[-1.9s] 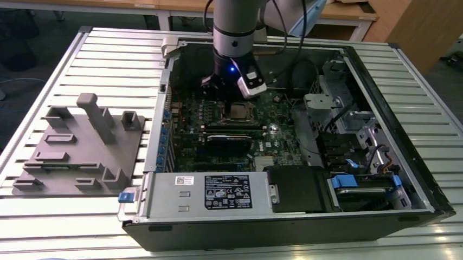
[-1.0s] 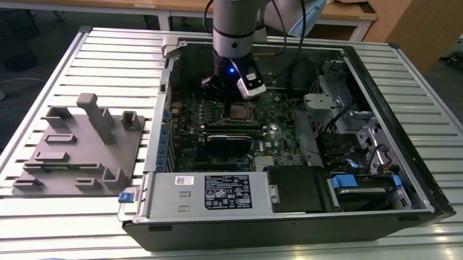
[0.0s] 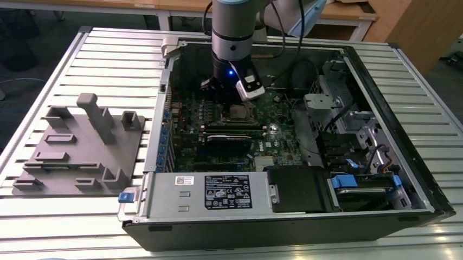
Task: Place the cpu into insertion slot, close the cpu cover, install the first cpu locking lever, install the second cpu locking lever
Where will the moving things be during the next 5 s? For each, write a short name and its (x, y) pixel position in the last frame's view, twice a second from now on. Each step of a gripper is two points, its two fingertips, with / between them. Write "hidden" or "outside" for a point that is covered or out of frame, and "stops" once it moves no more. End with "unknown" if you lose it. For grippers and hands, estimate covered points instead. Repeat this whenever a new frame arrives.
gripper: (226, 114)/(226, 114) (226, 114)/(226, 114) (226, 114)/(226, 114) (226, 115)/(226, 115) (226, 114)/(226, 114) (226, 113)/(226, 113) (227, 111)/(226, 111) (227, 109)/(227, 109) (227, 109)/(227, 109) (230, 109)/(230, 109) (235, 109)/(235, 109)

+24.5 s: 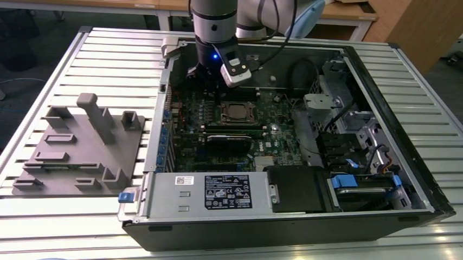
metal cpu locking lever: (216, 93) (216, 93) (216, 93) (216, 93) (216, 93) (217, 93) (217, 92) (217, 92) (221, 94) (225, 95) (230, 96)
gripper: (218, 104)/(218, 104) (217, 104)/(216, 104) (215, 102)/(215, 102) (214, 99)/(213, 99) (212, 97)/(212, 97) (211, 94)/(210, 94) (210, 92)/(209, 92) (210, 91)/(209, 91) (212, 91)/(211, 91) (217, 91)/(216, 91) (222, 91)/(222, 91)

